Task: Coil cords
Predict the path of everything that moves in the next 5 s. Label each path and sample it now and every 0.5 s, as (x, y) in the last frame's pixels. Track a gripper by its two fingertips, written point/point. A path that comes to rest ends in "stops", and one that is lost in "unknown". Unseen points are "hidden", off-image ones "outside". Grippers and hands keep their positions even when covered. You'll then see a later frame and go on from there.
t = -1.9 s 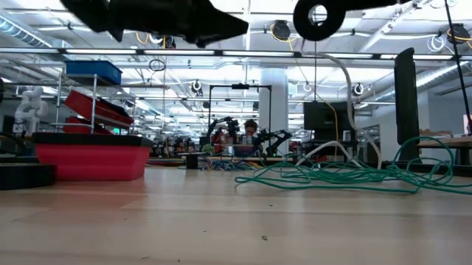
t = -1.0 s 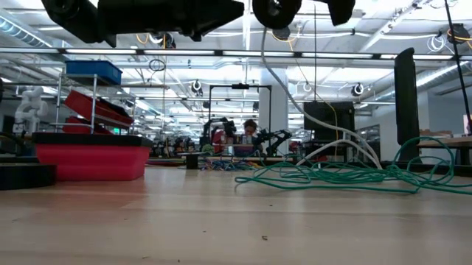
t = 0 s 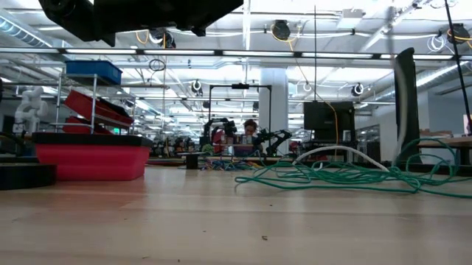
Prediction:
black spool: hidden hidden hidden hidden hidden hidden (370, 40) (336, 67) (335, 52) (337, 35) (332, 41)
white cord: (381, 125) (389, 124) (398, 122) (402, 123) (395, 134) (374, 146) (338, 149) (322, 154) (320, 149) (316, 144) (314, 146)
robot's left gripper: outside outside outside outside outside outside (322, 38)/(326, 32) (317, 48)/(321, 43) (284, 57)/(287, 57) (305, 28)/(308, 26) (308, 29)/(310, 25)
robot's right gripper: outside outside outside outside outside outside (355, 46)/(355, 46) (335, 63)/(335, 63) (332, 34)/(332, 34) (335, 37)/(335, 37) (330, 39)/(330, 39)

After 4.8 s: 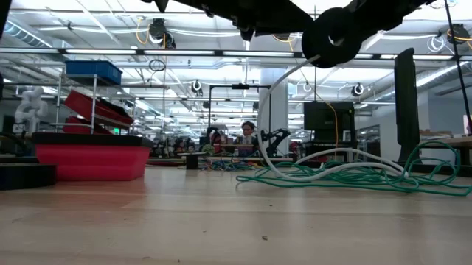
black spool: (332, 38) (332, 44) (327, 42) (316, 44) (313, 42) (306, 33) (297, 22) (289, 11) (282, 1) stops
white cord: (314, 145) (314, 147) (313, 145) (310, 146) (310, 145) (313, 141) (317, 137) (318, 132) (319, 127) stops
robot's left gripper: (309, 25)/(311, 22) (309, 22)/(312, 18) (310, 27)/(312, 22) (306, 35)/(308, 31) (306, 36)/(307, 34) (301, 41)/(301, 41) (291, 14)/(291, 14) outside outside outside outside
robot's right gripper: (330, 38)/(330, 38) (331, 44)/(331, 44) (327, 41)/(327, 41) (316, 41)/(316, 41) (315, 37)/(315, 37) (311, 43)/(311, 43) (329, 35)/(328, 38) (302, 50)/(302, 54) (291, 65)/(293, 66) (284, 91)/(289, 90) (279, 94)/(284, 93)

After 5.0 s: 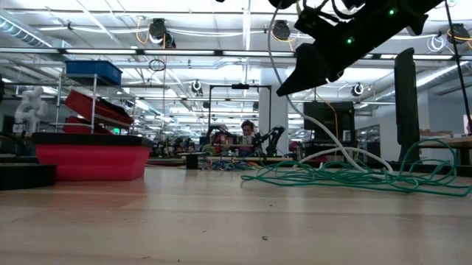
black spool: (284, 0) (281, 0) (278, 11) (278, 18) (279, 24) (281, 22) (283, 14) (282, 14) (281, 15) (281, 9) (281, 21)
white cord: (319, 126) (318, 125) (307, 120) (314, 114) (326, 107) (327, 108) (315, 115) (314, 115) (316, 116) (313, 113) (302, 113)
robot's left gripper: outside outside (273, 0)/(273, 0) (265, 30)/(265, 30) (269, 29)/(269, 29) (278, 8)/(278, 8) (275, 6)/(275, 6) (276, 6)/(276, 6) (274, 5)/(274, 5) (274, 1)/(274, 1) (282, 10)/(282, 10)
robot's right gripper: (279, 94)/(284, 93) (278, 94)/(278, 94) (264, 70)/(264, 70) (273, 9)/(273, 9) (310, 0)/(310, 0) (314, 52)/(314, 52) (286, 54)/(286, 54) (291, 71)/(292, 71) (302, 89)/(303, 88) (293, 78)/(293, 78) (269, 61)/(269, 61)

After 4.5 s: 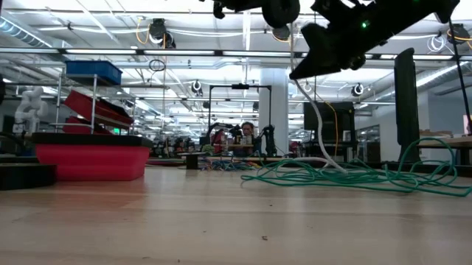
black spool: (281, 9) (281, 21) (282, 33) (279, 44) (276, 51) (280, 46) (287, 32) (288, 25) (288, 23) (288, 21) (288, 25)
white cord: (313, 113) (302, 113) (291, 113) (289, 110) (311, 102) (330, 109) (304, 108) (288, 110) (290, 110) (293, 109) (295, 110)
robot's left gripper: (274, 1)/(274, 1) (282, 10)/(282, 10) (280, 22)/(280, 22) (275, 37)/(275, 37) (272, 42)/(272, 42) (276, 37)/(276, 37) (283, 21)/(283, 21) (285, 14)/(285, 14) (286, 5)/(286, 5) (284, 8)/(284, 8) (287, 16)/(287, 16)
robot's right gripper: (293, 78)/(293, 78) (269, 61)/(269, 61) (267, 48)/(267, 48) (265, 25)/(265, 25) (297, 21)/(297, 21) (317, 57)/(317, 57) (290, 61)/(290, 61) (287, 54)/(287, 54) (284, 69)/(285, 69) (283, 76)/(284, 76) (271, 59)/(271, 59)

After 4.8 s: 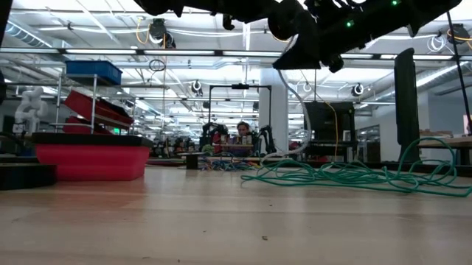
black spool: (288, 20) (287, 34) (286, 48) (284, 62) (277, 79) (275, 70) (274, 62) (274, 54) (271, 25) (264, 10) (266, 4)
white cord: (295, 109) (296, 112) (296, 115) (298, 119) (304, 122) (330, 116) (327, 112) (324, 112) (314, 100) (308, 94) (300, 96)
robot's left gripper: (283, 10)/(283, 10) (290, 25)/(290, 25) (288, 41)/(288, 41) (286, 51)/(286, 51) (282, 65)/(282, 65) (281, 52)/(281, 52) (279, 45)/(279, 45) (279, 37)/(279, 37) (275, 13)/(275, 13) outside outside
robot's right gripper: (276, 67)/(276, 67) (270, 59)/(270, 59) (271, 59)/(271, 59) (268, 55)/(269, 55) (276, 68)/(277, 68) (297, 72)/(298, 72) (303, 77)/(303, 77) (309, 82)/(310, 82) (316, 88)/(316, 88) (324, 86)/(325, 86) (322, 80)/(322, 80)

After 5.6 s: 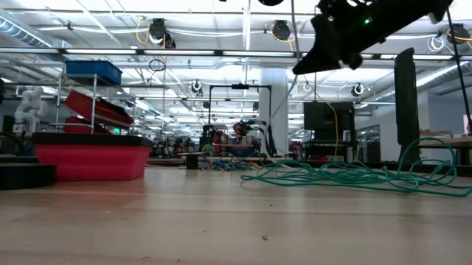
black spool: (271, 0) (294, 13) (298, 38) (292, 59) (283, 74) (277, 90) (283, 80) (288, 65) (291, 42) (290, 28) (288, 18)
white cord: (286, 99) (271, 116) (271, 121) (270, 125) (270, 130) (272, 128) (280, 129) (296, 126) (323, 119) (329, 115) (329, 113)
robot's left gripper: outside (290, 1)/(290, 1) (293, 26)/(293, 26) (292, 46)/(292, 46) (286, 60)/(286, 60) (282, 76)/(282, 76) (291, 64)/(291, 64) (294, 45)/(294, 45) (293, 29)/(293, 29) (286, 6)/(286, 6) (286, 5)/(286, 5)
robot's right gripper: (296, 74)/(296, 74) (276, 85)/(276, 85) (279, 86)/(279, 86) (280, 90)/(280, 90) (275, 82)/(275, 82) (292, 80)/(292, 80) (309, 95)/(309, 95) (310, 93)/(311, 92) (310, 85)/(312, 84) (315, 74)/(317, 73) (320, 70)/(322, 69)

